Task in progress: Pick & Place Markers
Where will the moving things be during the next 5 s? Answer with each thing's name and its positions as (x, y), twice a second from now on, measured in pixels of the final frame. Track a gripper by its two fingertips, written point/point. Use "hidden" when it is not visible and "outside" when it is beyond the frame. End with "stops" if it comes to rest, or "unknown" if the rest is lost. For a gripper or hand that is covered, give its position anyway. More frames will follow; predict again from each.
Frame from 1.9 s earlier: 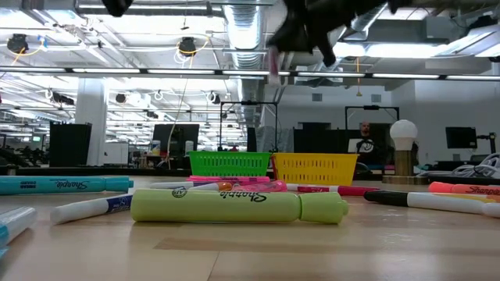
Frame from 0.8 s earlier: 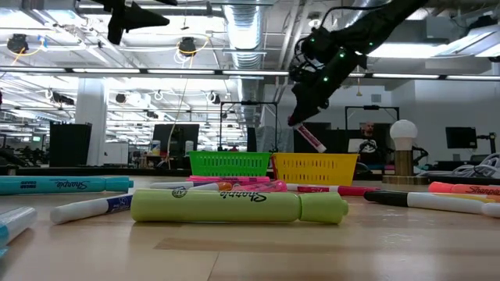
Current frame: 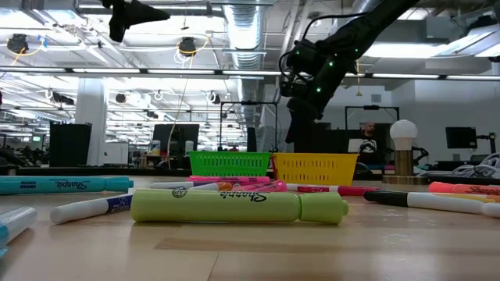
teal highlighter: (64, 185) (64, 185) (64, 185) (64, 185) (64, 185) (64, 185) (64, 185) (64, 185) (64, 185) (65, 185) (90, 161)
robot's left gripper: (172, 16)/outside (172, 11)/outside (172, 4)/outside outside (153, 42)/(152, 21) (73, 92)/(57, 71) (28, 146)/(4, 130) (37, 177)/(16, 171) (35, 204)/(17, 206) (38, 201)/(30, 202) (67, 172)/(63, 171)
robot's right gripper: (286, 143)/(290, 142) (284, 91)/(287, 92) (309, 79)/(312, 82) (324, 77)/(327, 81) (321, 77)/(323, 82) (318, 100)/(321, 103) (320, 113)/(322, 115) stops

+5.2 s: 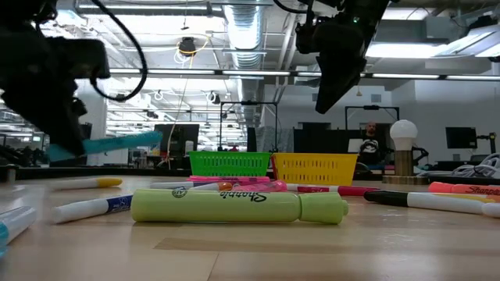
teal highlighter: (105, 146) (156, 92) (187, 59) (196, 56) (201, 58) (213, 71) (230, 92) (242, 111) (239, 119) (235, 127) (233, 132)
robot's left gripper: (87, 156)/(84, 154) (152, 109)/(154, 108) (185, 65)/(188, 61) (190, 70)/(192, 67) (197, 61)/(199, 59) (203, 88)/(205, 86) (227, 104)/(227, 102) (237, 121)/(237, 119) (228, 135)/(229, 134) (223, 141)/(223, 141) (223, 140)/(224, 140)
robot's right gripper: (319, 112)/(320, 114) (308, 106)/(310, 109) (305, 105)/(307, 108) (299, 102)/(302, 105) (284, 97)/(287, 97) (272, 96)/(275, 99) (279, 103)/(283, 104) stops

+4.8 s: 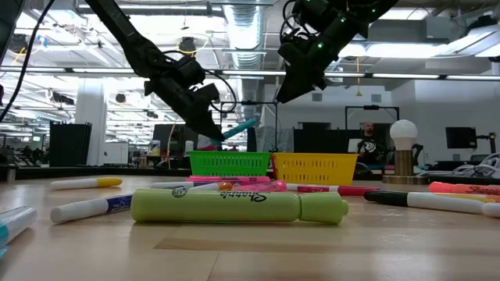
robot's left gripper: (223, 141)/(224, 140) (223, 140)/(224, 140) (223, 141)/(224, 139) (231, 121)/(231, 117) (208, 120)/(206, 114) (177, 127)/(172, 118) (202, 111)/(200, 104) (210, 150)/(209, 146) (203, 179)/(202, 178) (203, 182)/(201, 181) (201, 183)/(200, 183)
robot's right gripper: (277, 101)/(280, 103) (277, 101)/(280, 103) (277, 101)/(280, 103) (275, 99)/(278, 101) (274, 96)/(277, 99) (268, 78)/(272, 84) (288, 61)/(288, 69) (307, 98)/(306, 102) stops

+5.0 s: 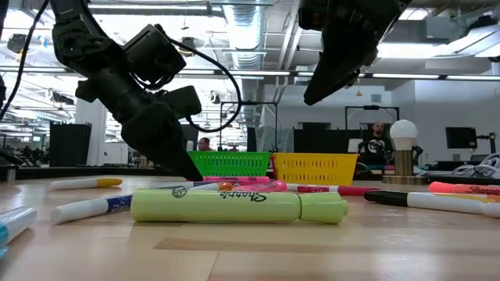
pink highlighter: (229, 180) (229, 180) (232, 176) (244, 102) hidden hidden hidden hidden hidden hidden hidden
robot's left gripper: (201, 183)/(200, 183) (201, 183)/(200, 182) (204, 175)/(204, 174) (219, 105)/(219, 103) (212, 93)/(213, 93) (203, 130)/(203, 131) (207, 123)/(207, 123) (217, 88)/(217, 88) (192, 54)/(192, 54) outside (256, 51)/(256, 26)
robot's right gripper: (307, 100)/(307, 104) (307, 100)/(307, 104) (307, 100)/(307, 104) (306, 99)/(306, 103) (306, 99)/(306, 103) (306, 104)/(306, 108) (303, 106)/(305, 109) (296, 99)/(298, 103) (316, 77)/(316, 86) (338, 72)/(337, 75) (412, 72)/(401, 73)

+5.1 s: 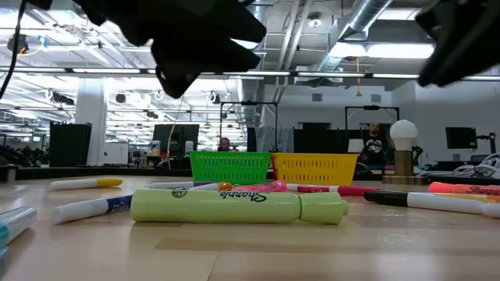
yellow highlighter: (238, 206) (238, 206) (219, 208) (216, 208) (239, 178) (274, 128) (287, 68) (260, 12) (218, 49) (206, 89) (217, 117)
robot's left gripper: (258, 63)/(259, 37) (241, 169)/(244, 156) (210, 204)/(210, 199) (201, 235)/(200, 235) (218, 224)/(219, 222) (275, 158)/(282, 144) (304, 58)/(313, 42) (284, 1)/outside (218, 51)/(221, 48) (198, 100)/(199, 100) (213, 124)/(213, 124)
robot's right gripper: (436, 85)/(422, 86) outside/(485, 93) outside/(486, 91) outside/(480, 78) outside/(479, 77) (496, 72)/(468, 79) (412, 91)/(401, 94) (378, 106)/(372, 107) (284, 84)/(284, 85) (259, 84)/(264, 91) (255, 69)/(260, 78)

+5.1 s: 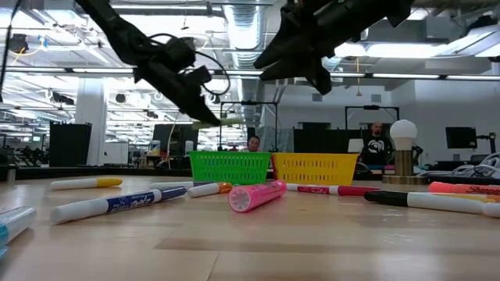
robot's left gripper: (219, 125)/(220, 124) (225, 137)/(226, 136) (226, 138)/(228, 135) (215, 101)/(214, 94) (203, 74)/(202, 59) outside (338, 9)/outside (261, 97)/(270, 85) (269, 137)/(279, 127) (272, 136)/(282, 125) (228, 99)/(231, 93)
robot's right gripper: (255, 69)/(260, 78) (255, 67)/(259, 77) (255, 66)/(260, 76) (297, 86)/(300, 96) (384, 93)/(381, 102) (459, 54)/(451, 70) outside outside outside/(480, 10) outside/(476, 15) outside/(486, 16)

